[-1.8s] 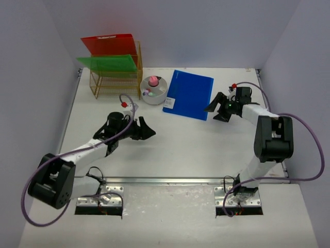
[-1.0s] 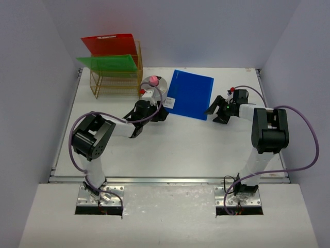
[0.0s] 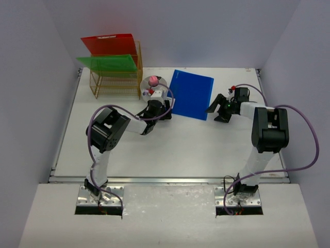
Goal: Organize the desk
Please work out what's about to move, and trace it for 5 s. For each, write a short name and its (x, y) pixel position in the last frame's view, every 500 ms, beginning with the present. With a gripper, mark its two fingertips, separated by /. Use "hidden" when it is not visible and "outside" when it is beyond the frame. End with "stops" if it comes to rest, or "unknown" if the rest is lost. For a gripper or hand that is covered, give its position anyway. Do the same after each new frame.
blue plastic folder: (189, 95) (189, 95) (191, 94) (189, 99) (185, 115) (185, 122) (184, 122) (184, 124) (184, 125) stops
robot's left gripper: (161, 110)/(170, 111) (163, 109)/(172, 110) (166, 107)/(171, 107) (166, 112)/(166, 112) (155, 122)/(155, 122) (153, 124)/(153, 124) (152, 122)/(152, 122) (151, 124)/(151, 124) (152, 124)/(152, 124) (153, 122)/(153, 122) (151, 124)/(151, 124)
robot's right gripper: (206, 111)/(214, 118) (205, 112)/(214, 119) (205, 112)/(213, 119) (205, 113)/(214, 120) (209, 97)/(217, 95) (209, 94)/(212, 83) (205, 116)/(207, 111) (211, 113)/(214, 107) (210, 103)/(211, 98) (203, 112)/(203, 112) (212, 105)/(212, 98)

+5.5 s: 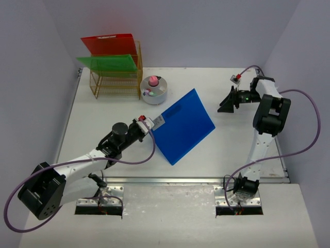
blue plastic folder: (183, 126) (184, 125) (186, 119) (188, 101) (194, 110) (195, 115) (194, 119) (193, 125) stops
robot's left gripper: (151, 123)/(151, 123) (154, 121)/(154, 121) (153, 118)/(153, 118) (148, 106)/(157, 122) (151, 86)/(158, 102) (167, 104)/(169, 118) (176, 111)/(176, 114) (173, 118)/(173, 118) (170, 120)/(170, 120) (159, 139)/(158, 151) (169, 156)/(170, 164)
robot's right gripper: (218, 110)/(219, 105) (210, 116)/(211, 112) (206, 118)/(206, 118) (213, 85)/(213, 85) (208, 109)/(208, 109) (206, 111)/(206, 111) (202, 115)/(202, 115) (204, 129)/(205, 116) (209, 129)/(211, 121) (208, 136)/(212, 129) (215, 127)/(222, 126)

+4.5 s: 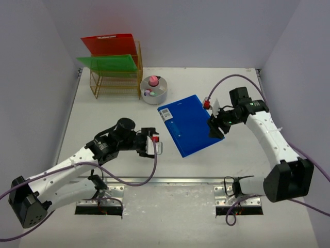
blue plastic folder: (191, 126) (191, 126) (191, 126) (191, 126) (191, 126) (191, 126) (193, 135) (195, 143) (196, 148) (196, 148) (205, 150)
robot's left gripper: (160, 136)/(159, 148) (169, 156)/(169, 164) (153, 130)/(161, 132) (153, 125)/(161, 128) (152, 124)/(159, 127) (146, 122)/(154, 125) (146, 121)/(153, 124) (153, 141)/(157, 143) (160, 126)/(164, 129) (167, 133)/(169, 135) (173, 144)/(173, 144)
robot's right gripper: (208, 136)/(212, 128) (215, 129)/(221, 127) (214, 124)/(221, 124) (204, 102)/(211, 100) (183, 93)/(188, 92) (179, 98)/(182, 96) (173, 123)/(174, 122) (181, 119)/(185, 114) (216, 134)/(221, 133) (224, 148)/(228, 147) (223, 150)/(228, 149)

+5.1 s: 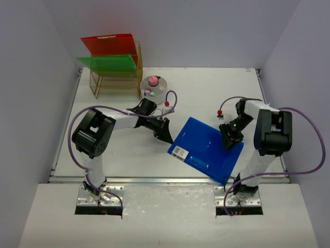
blue plastic folder: (206, 150) (207, 150) (208, 150) (209, 149) (209, 150) (209, 150) (211, 150) (215, 149) (215, 150) (206, 147) (202, 144)
robot's left gripper: (173, 143)/(174, 143) (169, 151)/(170, 152) (170, 149)/(171, 149) (169, 145)/(170, 145) (171, 145)/(172, 145) (174, 148)/(174, 148) (176, 148)/(176, 148) (179, 145)/(180, 144) (181, 146)/(181, 146) (171, 141)/(171, 141) (168, 140)/(168, 140)
robot's right gripper: (223, 150)/(228, 149) (227, 151)/(232, 150) (228, 154)/(232, 153) (228, 154)/(232, 153) (228, 154)/(232, 154) (228, 154)/(232, 154) (228, 154)/(231, 154) (227, 155)/(230, 155) (224, 153)/(229, 152) (221, 129)/(231, 120) (216, 150)/(225, 134)

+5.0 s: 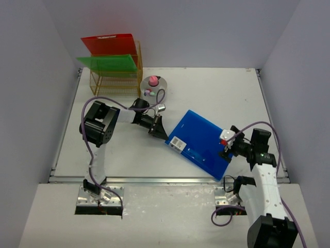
blue plastic folder: (202, 144) (202, 143) (203, 141) (204, 138) (204, 134) (202, 132) (206, 137) (186, 138) (174, 139) (168, 138) (161, 126)
robot's left gripper: (169, 140)/(169, 140) (169, 136)/(169, 136) (171, 132)/(171, 132) (172, 129)/(172, 129) (173, 123)/(173, 123) (172, 124)/(172, 124) (169, 127)/(169, 122) (154, 110)/(155, 111) (153, 128)/(153, 126) (158, 136)/(158, 136) (147, 121)/(147, 121)
robot's right gripper: (216, 151)/(224, 134) (212, 150)/(219, 131) (196, 146)/(203, 129) (184, 145)/(192, 127) (178, 151)/(186, 134) (194, 142)/(195, 141) (204, 145)/(204, 143) (189, 143)/(188, 143) (181, 149)/(181, 148) (179, 149)/(179, 149) (186, 131)/(192, 113)

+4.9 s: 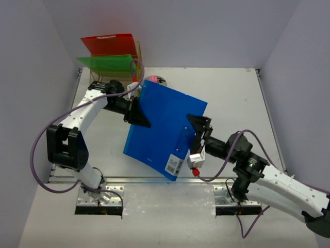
blue plastic folder: (164, 129) (150, 114) (140, 105) (142, 112) (142, 112) (149, 115) (142, 119) (143, 120) (145, 116) (144, 116) (133, 122)
robot's left gripper: (151, 125)/(151, 125) (140, 116)/(140, 116) (128, 110)/(128, 110) (127, 117)/(127, 117) (115, 96)/(120, 109) (95, 51)/(107, 79) (138, 86)/(137, 111) (141, 88)/(143, 109) (144, 99)/(144, 120) (144, 112)/(144, 118) (134, 110)/(135, 116)
robot's right gripper: (182, 132)/(185, 117) (190, 152)/(197, 132) (172, 131)/(178, 120) (161, 116)/(162, 115) (162, 116)/(162, 115) (169, 118)/(169, 116) (157, 117)/(157, 116) (159, 118)/(159, 116) (162, 118)/(162, 117) (158, 119)/(158, 117) (158, 122)/(162, 100)

